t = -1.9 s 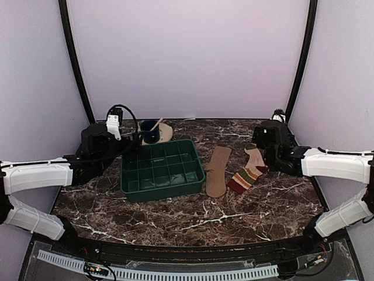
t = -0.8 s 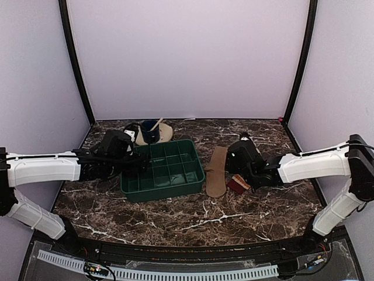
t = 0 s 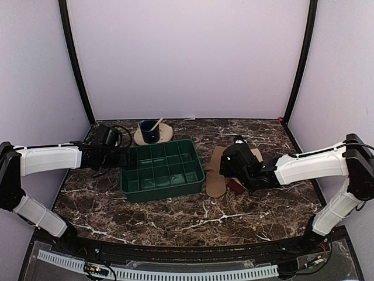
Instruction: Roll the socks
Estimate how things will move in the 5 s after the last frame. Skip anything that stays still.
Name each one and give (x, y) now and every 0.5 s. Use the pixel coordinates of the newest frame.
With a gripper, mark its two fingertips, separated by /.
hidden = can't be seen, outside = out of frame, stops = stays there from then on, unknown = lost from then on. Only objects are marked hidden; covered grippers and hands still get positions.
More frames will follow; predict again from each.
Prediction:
green divided tray: (162, 170) (162, 170) (154, 171) (141, 173) (126, 178) (117, 180) (114, 172) (113, 167) (112, 166) stops
left gripper: (134, 153)/(134, 164) (129, 157)/(128, 167) (120, 158)/(118, 168) (108, 163)/(104, 172) (92, 175)/(87, 182) (85, 182)/(79, 190) (86, 177)/(81, 185) (90, 171)/(84, 178) (95, 161)/(90, 170) (100, 152)/(96, 162) (114, 148)/(112, 158)
right gripper: (221, 162)/(220, 173) (221, 162)/(220, 173) (219, 160)/(218, 173) (217, 160)/(217, 174) (215, 160)/(215, 174) (212, 160)/(213, 174) (210, 159)/(211, 173) (208, 163)/(210, 177) (205, 176)/(210, 188) (201, 189)/(209, 200) (204, 194)/(215, 205)

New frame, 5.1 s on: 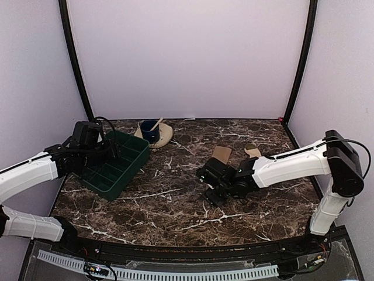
plain tan sock: (217, 172) (217, 172) (217, 172) (206, 181) (195, 191) (183, 201) (187, 198) (189, 195) stops
left gripper: (119, 147)/(118, 157) (126, 146)/(125, 156) (129, 145)/(127, 155) (128, 145)/(127, 156) (128, 146)/(127, 157) (127, 146)/(127, 157) (142, 151)/(141, 163) (165, 166)/(161, 177) (176, 177)/(169, 188) (181, 187)/(174, 197) (186, 196)/(178, 206)
right gripper: (206, 194)/(217, 205) (210, 194)/(224, 205) (212, 195)/(224, 205) (195, 197)/(208, 206) (179, 199)/(192, 206) (162, 201)/(176, 207) (186, 187)/(197, 193) (201, 181)/(209, 186) (204, 181)/(212, 186) (206, 182)/(213, 188) (207, 184)/(214, 189)

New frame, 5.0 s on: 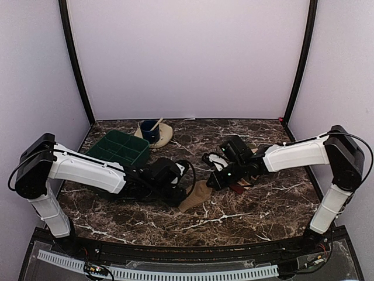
plain tan sock: (190, 195) (190, 195) (190, 196) (190, 196) (190, 196) (189, 196) (189, 196) (189, 196) (189, 195) (185, 192) (183, 188)
left gripper: (186, 196)/(178, 205) (186, 198)/(178, 207) (185, 200)/(177, 209) (184, 199)/(177, 208) (184, 199)/(178, 208) (184, 199)/(178, 208) (184, 199)/(177, 209) (184, 200)/(177, 209) (184, 200)/(177, 209) (179, 203)/(173, 213) (176, 203)/(170, 213)
right gripper: (207, 184)/(214, 189) (207, 185)/(214, 190) (205, 186)/(213, 191) (211, 184)/(219, 191) (205, 188)/(213, 199) (200, 190)/(207, 203) (200, 182)/(206, 195) (200, 181)/(207, 191) (202, 186)/(207, 192) (193, 179)/(198, 186) (187, 173)/(192, 179)

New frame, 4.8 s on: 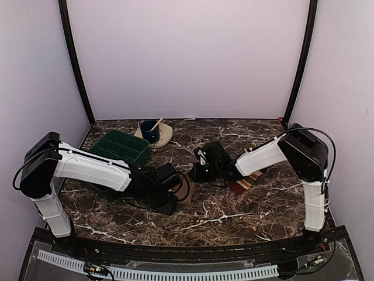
left gripper: (178, 205)/(171, 215) (173, 199)/(168, 208) (171, 200)/(166, 209) (172, 200)/(166, 209) (175, 201)/(168, 209) (176, 201)/(169, 209) (176, 202)/(168, 210) (175, 202)/(168, 210) (177, 206)/(166, 212) (178, 212)/(165, 216) (178, 215)/(165, 218)
right gripper: (189, 174)/(193, 181) (184, 170)/(189, 176) (188, 170)/(194, 177) (187, 171)/(193, 178) (183, 171)/(189, 178) (180, 172)/(187, 179) (180, 173)/(187, 180) (180, 174)/(186, 181) (179, 175)/(185, 181) stops

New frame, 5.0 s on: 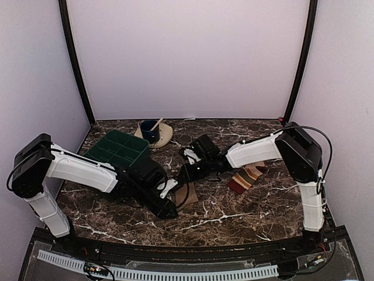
left gripper: (178, 215)/(164, 218) (181, 200)/(170, 206) (184, 194)/(174, 201) (188, 199)/(176, 207) (189, 200)/(176, 207) (190, 199)/(177, 206) (191, 198)/(178, 205) (190, 198)/(178, 204) (189, 198)/(177, 205) (185, 180)/(174, 191) (166, 178)/(158, 188)
right gripper: (177, 177)/(184, 183) (179, 177)/(186, 183) (179, 176)/(186, 183) (179, 176)/(186, 183) (181, 176)/(188, 184) (182, 174)/(188, 181) (183, 171)/(189, 179) (183, 168)/(190, 175) (186, 164)/(193, 171) (192, 166)/(199, 173) (185, 193)/(199, 203)

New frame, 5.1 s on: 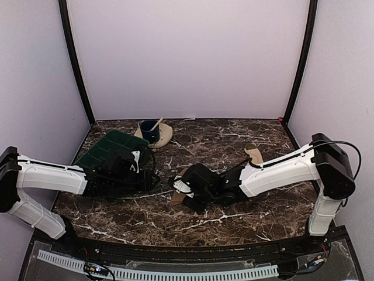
plain tan sock: (184, 187) (184, 187) (184, 187) (184, 187) (183, 190) (181, 202) (181, 204) (181, 205) (181, 205) (182, 207) (182, 209)
left gripper: (160, 178)/(153, 188) (158, 181)/(151, 189) (157, 181)/(150, 190) (156, 182)/(149, 191) (157, 185)/(149, 192) (163, 195)/(154, 201) (168, 205)/(159, 211) (176, 213)/(165, 219) (182, 219)/(169, 225) (180, 219)/(168, 224) (179, 218)/(167, 223)
right gripper: (183, 201)/(199, 212) (183, 210)/(202, 217) (183, 208)/(201, 214) (183, 204)/(201, 210) (183, 202)/(198, 209) (183, 215)/(197, 217) (184, 217)/(197, 219) (185, 218)/(197, 219) (185, 219)/(198, 219) stops

